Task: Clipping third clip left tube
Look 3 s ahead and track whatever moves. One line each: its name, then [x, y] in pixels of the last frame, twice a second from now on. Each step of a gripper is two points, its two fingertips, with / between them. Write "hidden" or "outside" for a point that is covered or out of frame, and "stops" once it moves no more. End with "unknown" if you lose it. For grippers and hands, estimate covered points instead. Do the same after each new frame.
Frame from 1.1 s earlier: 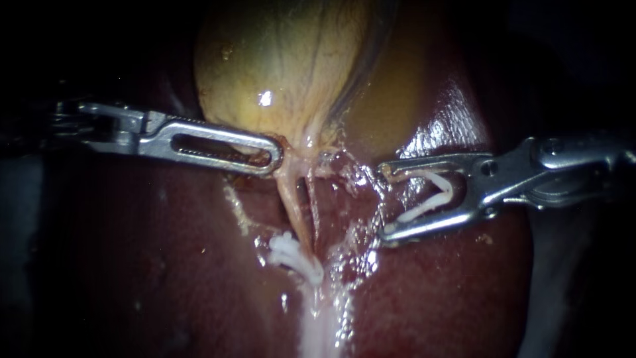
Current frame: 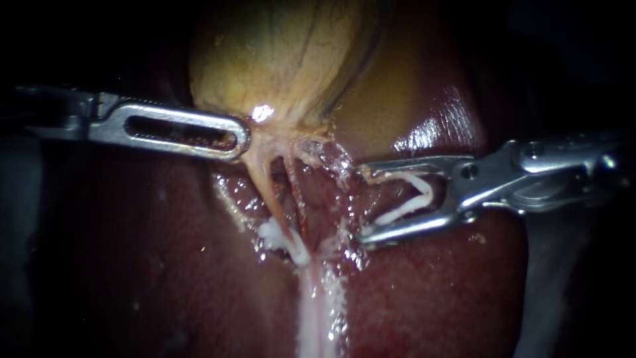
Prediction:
white surgical clip: [402, 198] [349, 202] [305, 206] [272, 209] [252, 208] [242, 199] [241, 198]
right gripper: [358, 170]/[358, 240] [311, 176]/[302, 242] [279, 179]/[260, 243] [249, 184]/[227, 243] [221, 186]/[207, 237] [205, 186]/[201, 213] [202, 192]/[201, 204]

